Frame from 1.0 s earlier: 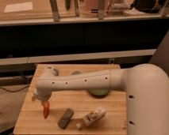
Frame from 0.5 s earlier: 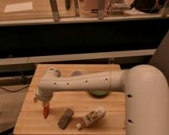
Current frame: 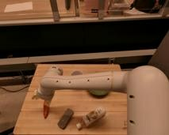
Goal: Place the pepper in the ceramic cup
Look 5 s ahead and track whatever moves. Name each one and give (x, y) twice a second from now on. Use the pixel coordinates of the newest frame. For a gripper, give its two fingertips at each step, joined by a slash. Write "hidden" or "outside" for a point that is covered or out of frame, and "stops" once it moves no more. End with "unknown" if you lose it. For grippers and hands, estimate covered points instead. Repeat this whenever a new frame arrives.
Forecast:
red chili pepper: (46, 109) (46, 109) (46, 109) (46, 109) (46, 109) (46, 109) (46, 109) (46, 109) (44, 110) (46, 104) (49, 97)
robot's right gripper: (48, 107)/(31, 100) (50, 108)/(31, 101) (50, 110)/(32, 104) (51, 112)/(32, 107) (52, 113)/(33, 108) (52, 114)/(33, 109) (51, 114)/(34, 110) (48, 115)/(38, 112) (44, 114)/(42, 113) (46, 109)/(44, 108) (48, 102)/(47, 101)

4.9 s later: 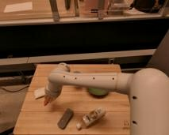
red chili pepper: (48, 98) (49, 92) (51, 87) (56, 81) (63, 76) (68, 73) (71, 71) (72, 71) (73, 71) (74, 71) (75, 71)
robot's right gripper: (48, 102)/(46, 102) (49, 98)/(47, 97) (49, 93)/(47, 92) (53, 87)/(52, 86) (62, 80)/(60, 79) (68, 77)/(66, 75) (69, 76)/(68, 75) (70, 75)/(69, 74) (71, 76)/(70, 74) (73, 77)/(70, 73) (74, 77)/(70, 72)

